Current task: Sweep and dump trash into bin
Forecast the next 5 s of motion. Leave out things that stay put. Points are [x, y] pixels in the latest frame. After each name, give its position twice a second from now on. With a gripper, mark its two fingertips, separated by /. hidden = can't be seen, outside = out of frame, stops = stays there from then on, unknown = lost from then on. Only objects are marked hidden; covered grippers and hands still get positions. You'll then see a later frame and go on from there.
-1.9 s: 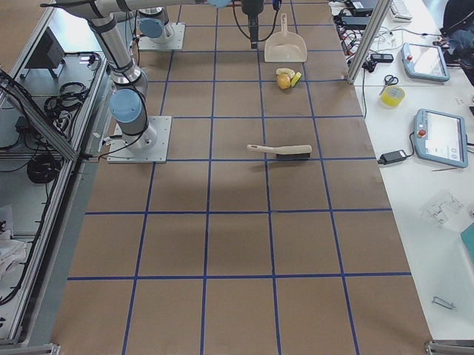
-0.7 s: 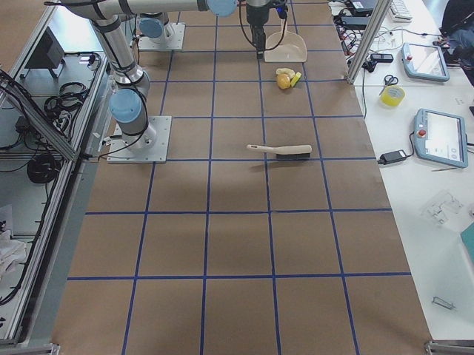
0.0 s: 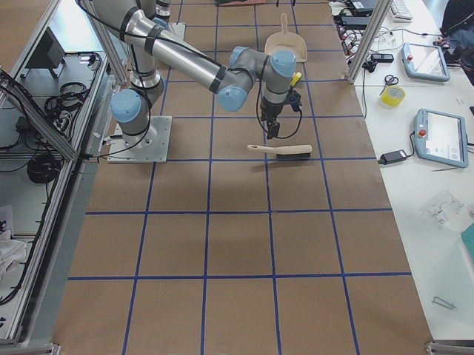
robot's left gripper: [292, 6]/[277, 7] [295, 19]/[279, 18] [292, 23]/[278, 22] [291, 26]/[277, 24] [288, 27]/[280, 26] stops
robot's right gripper: [263, 120]/[269, 136] [260, 139]/[264, 156] [255, 145]/[259, 161] [254, 146]/[257, 161] [252, 150]/[253, 157] [252, 152]/[253, 154] [253, 151]/[253, 153] [252, 147]/[254, 157] [252, 147]/[254, 155] stops

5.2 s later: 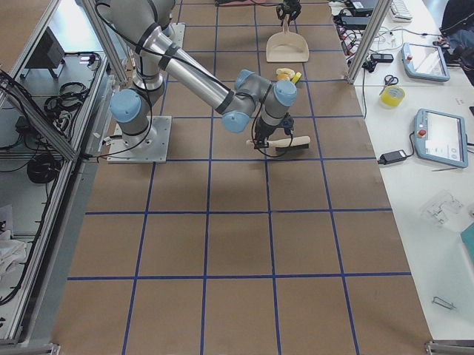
beige hand brush with black bristles: [282, 143] [283, 124] [285, 105] [285, 89] [281, 84] [278, 79] [278, 71] [278, 62] [277, 54] [278, 50] [282, 54]
orange potato-like lump: [283, 81] [283, 81] [283, 81] [283, 81] [282, 78] [281, 73] [279, 64] [276, 56] [275, 47] stops
pale curved bread piece: [286, 72] [286, 72] [286, 72] [286, 72] [286, 71] [286, 69] [286, 62] [285, 56] [283, 49] stops
yellow-green sponge: [295, 79] [295, 79] [295, 79] [295, 79] [295, 78] [295, 76] [295, 68] [295, 60] [294, 53] hidden hidden
robot's right gripper: [254, 145]/[255, 150] [259, 122]/[260, 127] [261, 98]/[261, 101] [261, 85]/[260, 89] [257, 80]/[256, 83] [253, 73]/[252, 76] [254, 66]/[253, 69] [253, 57]/[252, 61] [252, 49]/[251, 53] [253, 41]/[252, 45] [257, 49]/[257, 53]

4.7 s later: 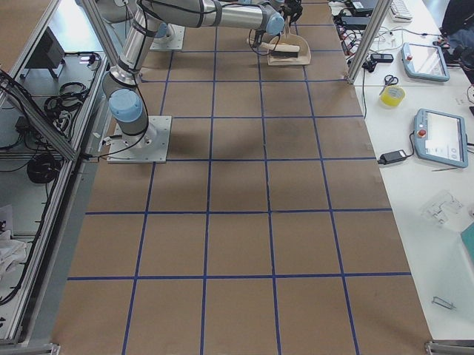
beige hand brush with black bristles: [278, 50] [286, 58] [293, 79] [298, 108] [295, 133] [294, 142] [290, 147] [286, 148] stops
beige dustpan: [289, 47] [289, 46] [289, 43] [289, 35] [286, 20] [273, 5] hidden hidden hidden hidden hidden
orange potato-like lump: [275, 44] [277, 48] hidden hidden [271, 24] [260, 6] hidden hidden hidden hidden hidden
pale curved bread piece: [284, 46] [285, 48] hidden hidden [282, 24] [269, 6] hidden hidden hidden hidden hidden
yellow-green sponge: hidden [298, 54] hidden hidden [293, 26] [280, 7] hidden hidden hidden hidden hidden
robot's left gripper: [289, 30]/[283, 29] [289, 29]/[284, 29] [290, 28]/[284, 28] [289, 18]/[284, 18] [284, 4]/[279, 4] outside outside outside outside outside outside
robot's right gripper: [255, 43]/[254, 47] [262, 54]/[261, 58] [273, 69]/[272, 73] [272, 105]/[271, 110] [268, 132]/[268, 137] [267, 139]/[267, 144] [262, 143]/[263, 148] [259, 146]/[259, 151] [258, 146]/[258, 152] [261, 140]/[260, 154] [267, 122]/[267, 139]

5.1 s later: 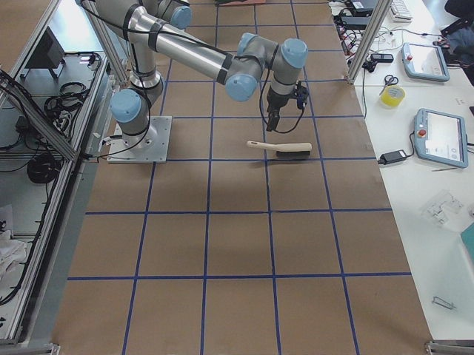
robot's right gripper: [269, 112]/[268, 129] [269, 70]/[268, 86] [266, 43]/[266, 58] [257, 45]/[257, 59] stops

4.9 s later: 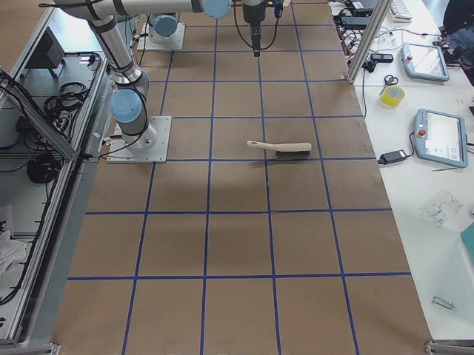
beige dustpan: hidden hidden hidden [293, 35] [290, 38] [287, 41] stops
robot's left gripper: outside outside [293, 14]/[287, 14] [291, 21]/[286, 21] [288, 24]/[283, 24] [287, 24]/[282, 23] [286, 25]/[281, 24] [290, 23]/[279, 23] [295, 8]/[283, 10] outside outside

